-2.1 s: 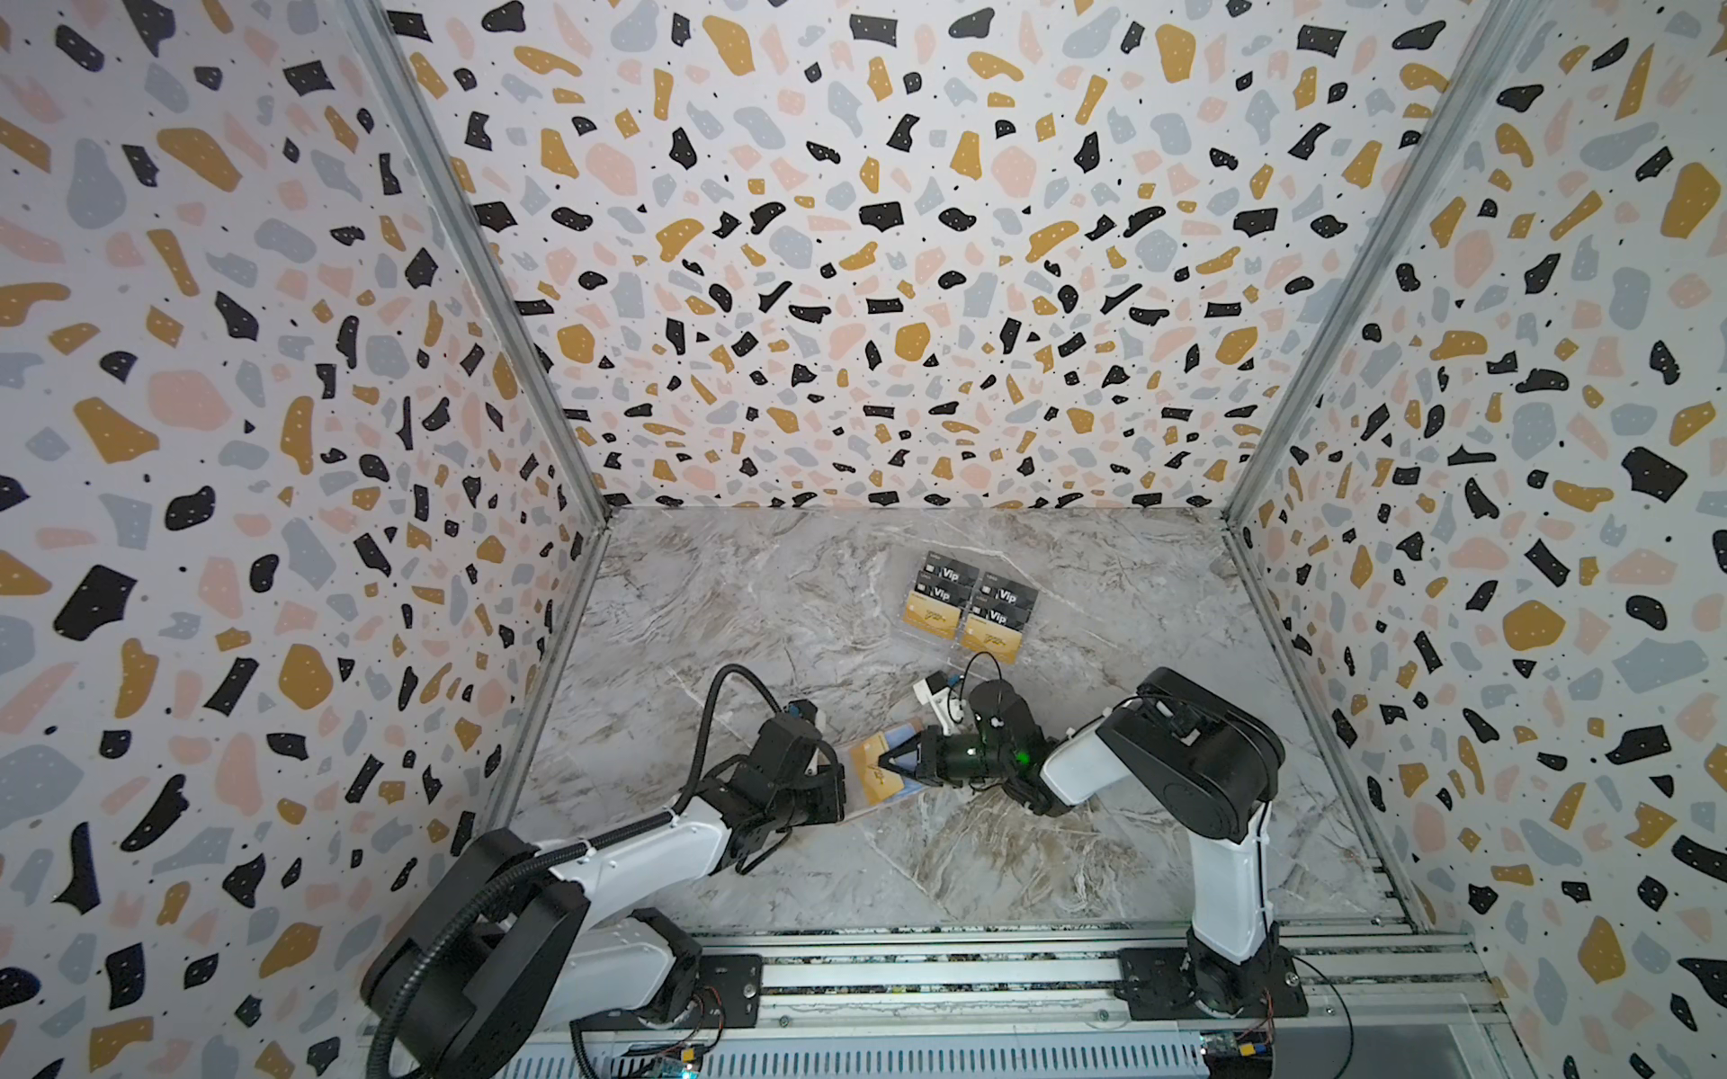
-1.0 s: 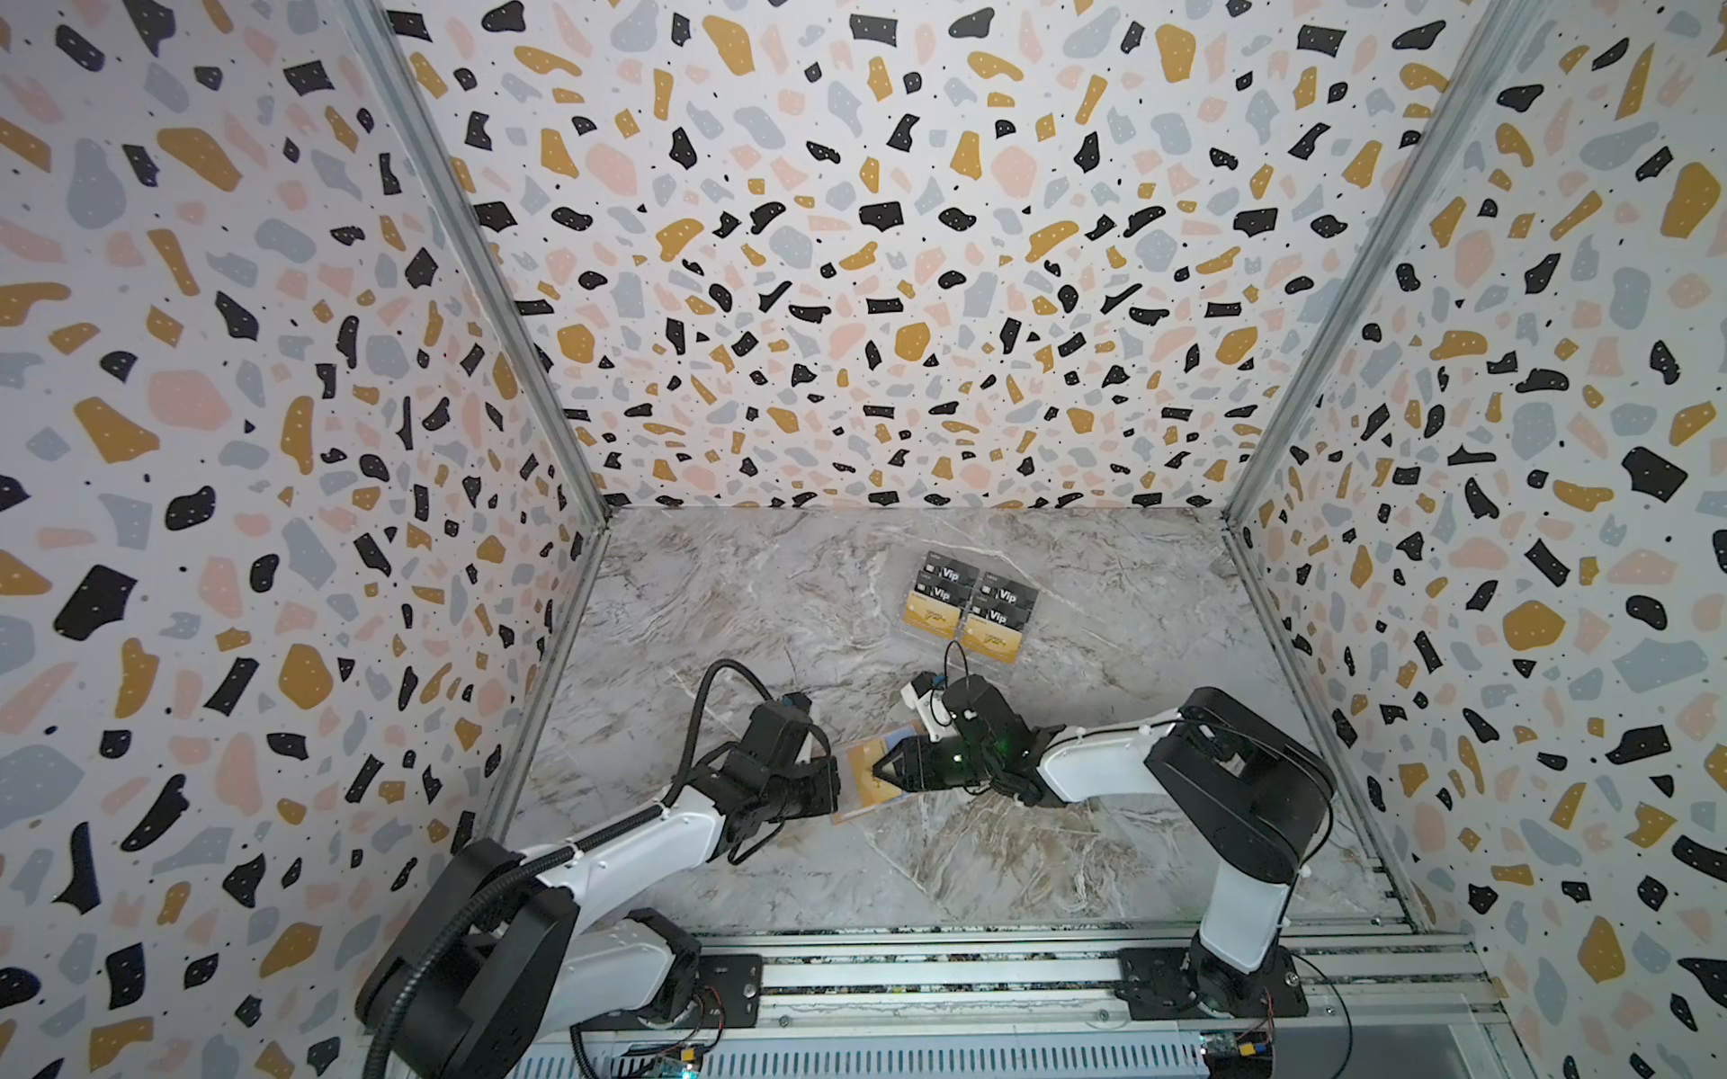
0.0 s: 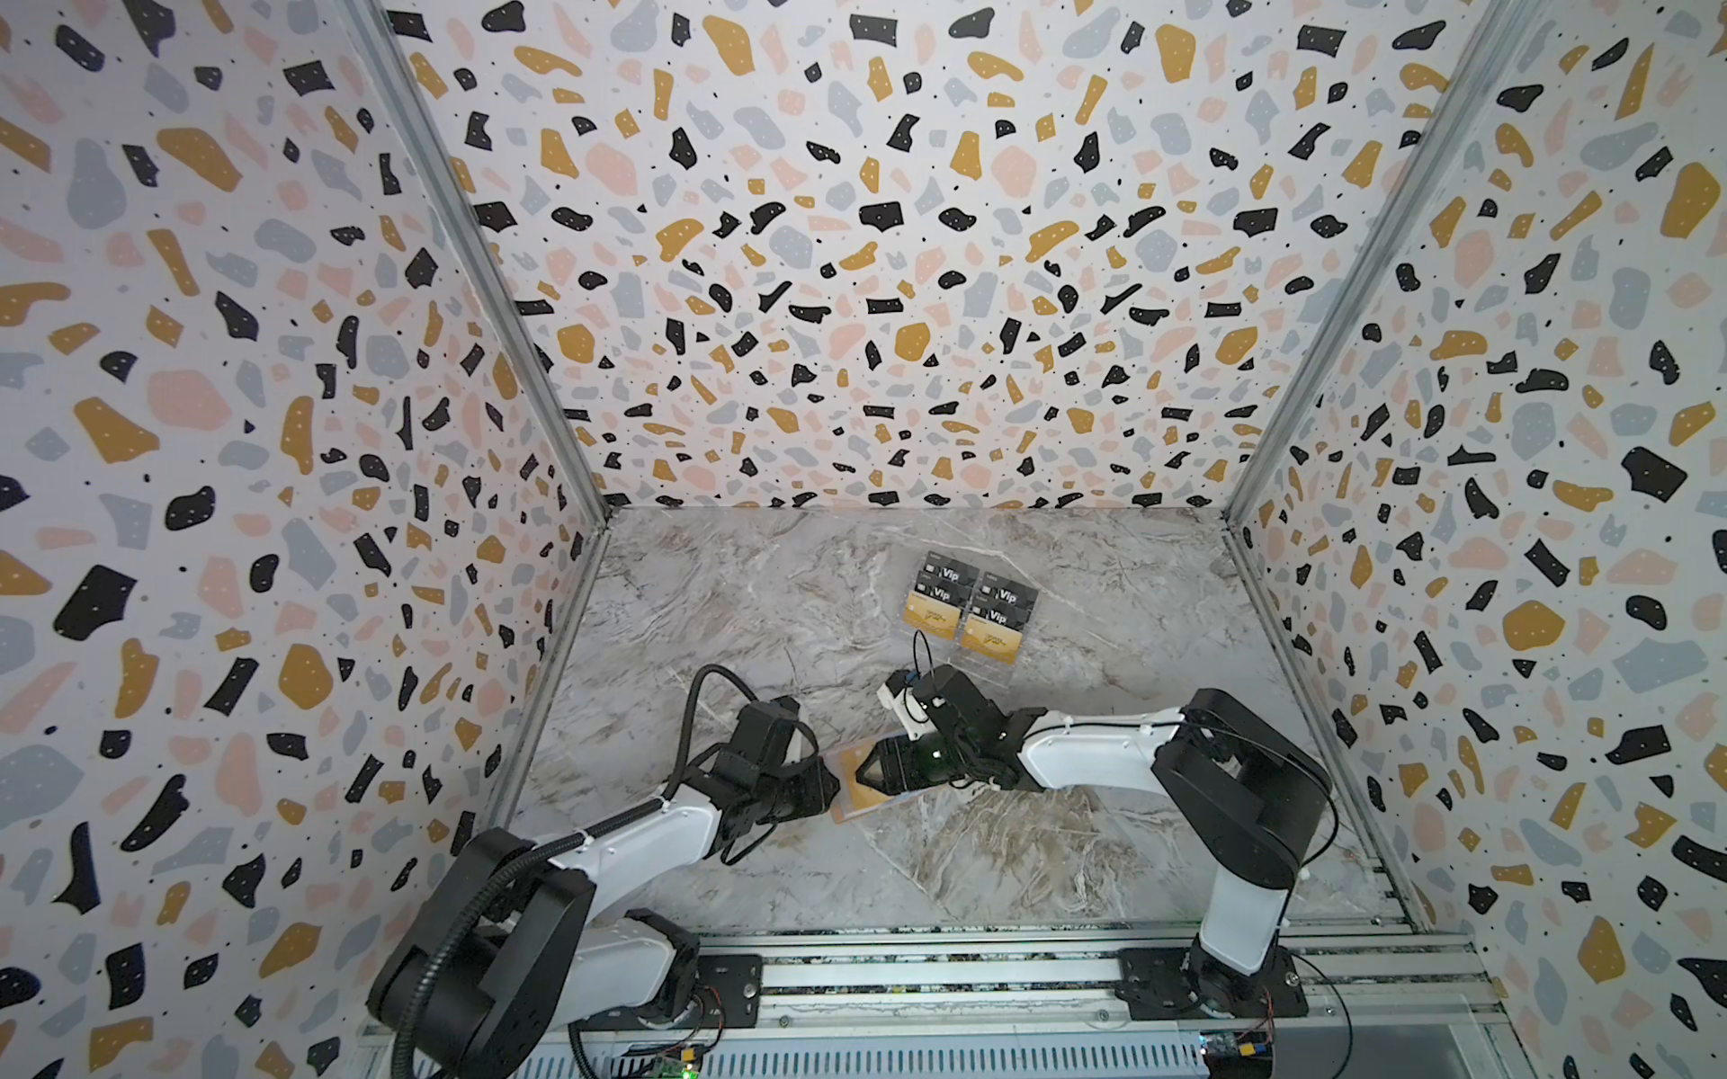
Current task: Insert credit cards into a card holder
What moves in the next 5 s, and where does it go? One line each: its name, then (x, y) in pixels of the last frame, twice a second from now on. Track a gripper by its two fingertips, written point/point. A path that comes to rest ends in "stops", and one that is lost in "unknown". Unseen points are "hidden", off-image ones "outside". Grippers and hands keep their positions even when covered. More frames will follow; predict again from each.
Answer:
left gripper: (834, 801)/(839, 785) (835, 800)/(839, 784) (835, 798)/(838, 782) (834, 798)/(837, 782) (834, 798)/(837, 782) (833, 792)/(835, 775) (835, 781)/(838, 764) (855, 773)/(861, 755) (872, 767)/(880, 749) (874, 774)/(882, 756) (876, 780)/(884, 763)
right gripper: (855, 771)/(866, 785) (850, 763)/(863, 776) (852, 756)/(866, 770) (853, 766)/(868, 780) (852, 768)/(868, 783) (864, 755)/(882, 772) (883, 737)/(902, 756) (902, 740)/(921, 757) (918, 744)/(937, 760) (920, 754)/(938, 769) (922, 765)/(939, 779)

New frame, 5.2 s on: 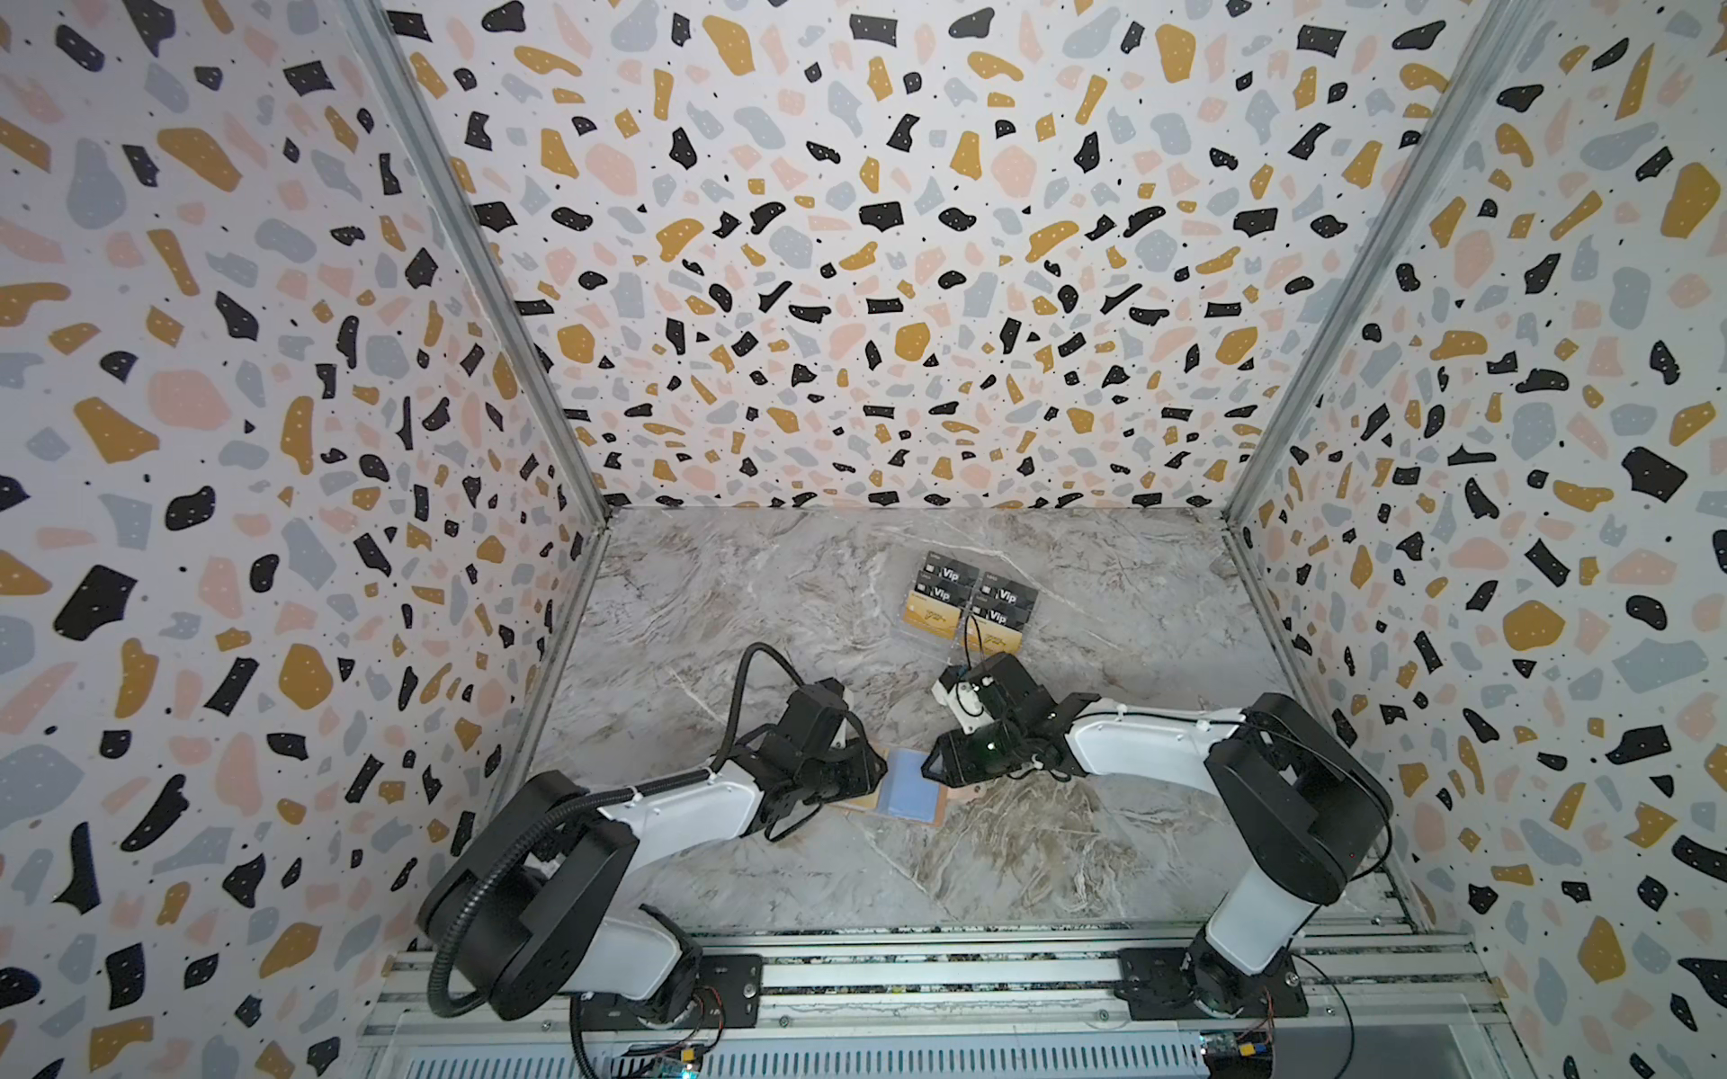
right gripper: (923, 769)/(939, 782) (920, 770)/(938, 784) (919, 779)/(937, 793) (927, 805)/(943, 819) (932, 789)/(948, 802) (930, 776)/(947, 790) (922, 753)/(941, 770) stops

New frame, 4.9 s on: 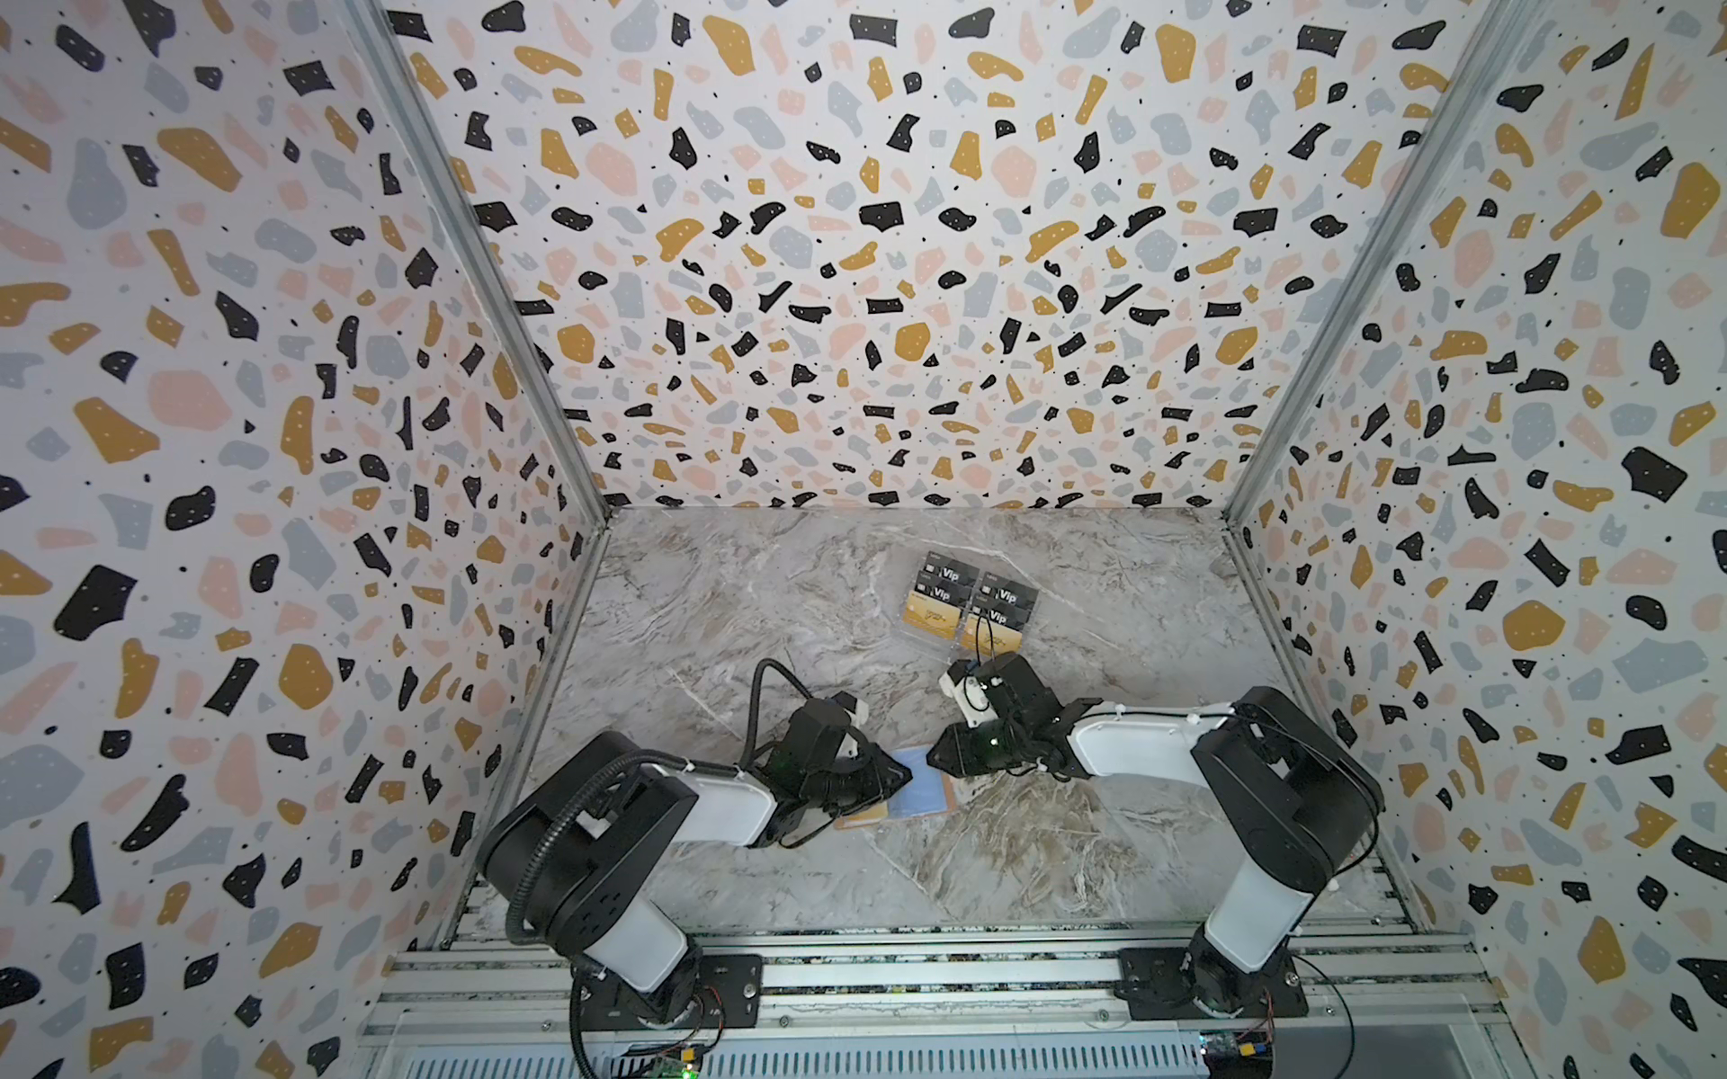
left gripper: (901, 785)/(912, 771) (896, 788)/(904, 774) (891, 791)/(899, 779) (888, 793)/(895, 781) (889, 793)/(895, 781) (880, 792)/(888, 780) (853, 788)/(862, 774) (826, 785)/(837, 769) (838, 765)/(852, 743) stops
right gripper: (928, 758)/(947, 774) (925, 758)/(947, 774) (930, 761)/(950, 777) (930, 769)/(949, 785) (920, 778)/(939, 794) (903, 781)/(922, 797) (881, 786)/(901, 800) (858, 790)/(880, 804) (921, 631)/(946, 652) (956, 618)/(973, 634) (966, 615)/(983, 632)

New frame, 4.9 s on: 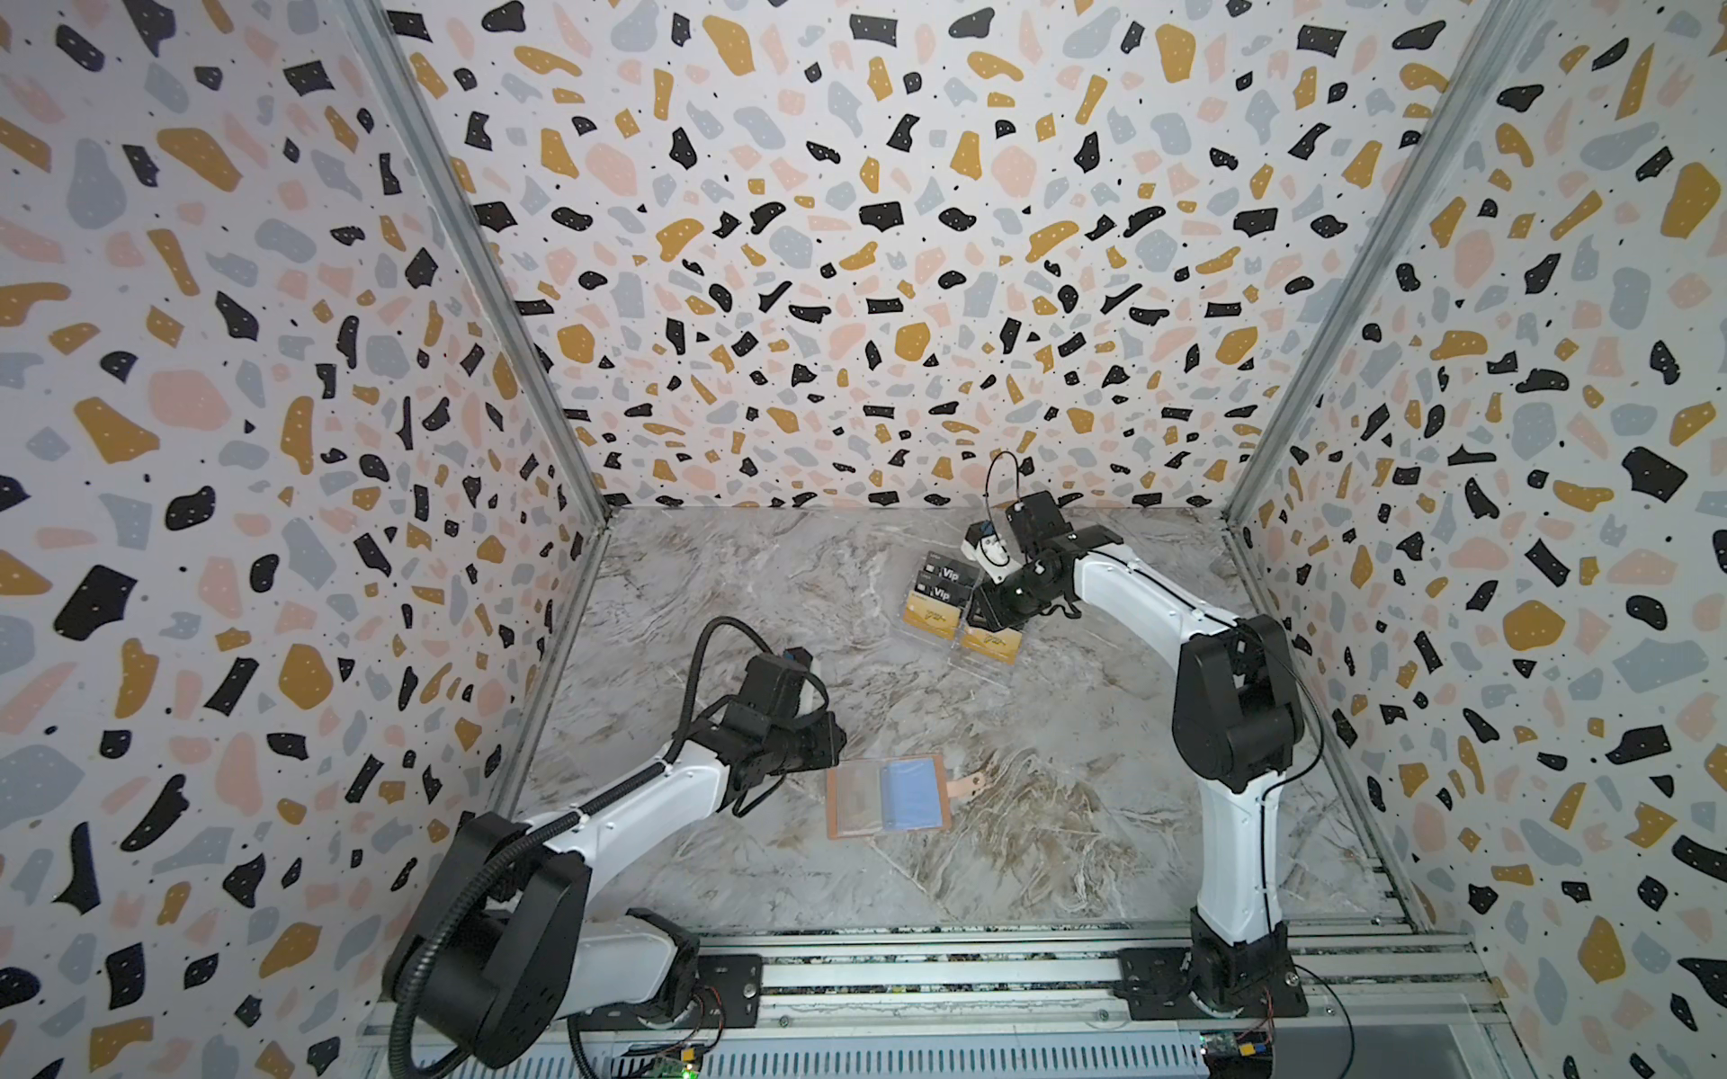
yellow credit card: (990, 637) (990, 637) (990, 637) (990, 637) hidden hidden hidden hidden hidden (944, 650) (923, 696)
right gripper: (966, 615)/(982, 631) (968, 616)/(986, 633) (970, 617)/(989, 635) (971, 618)/(993, 637) (969, 622)/(993, 644) (969, 627)/(993, 648) (969, 629)/(993, 650) (969, 627)/(992, 649) (964, 625)/(984, 645) (943, 635)/(956, 647) (920, 680)/(928, 691)

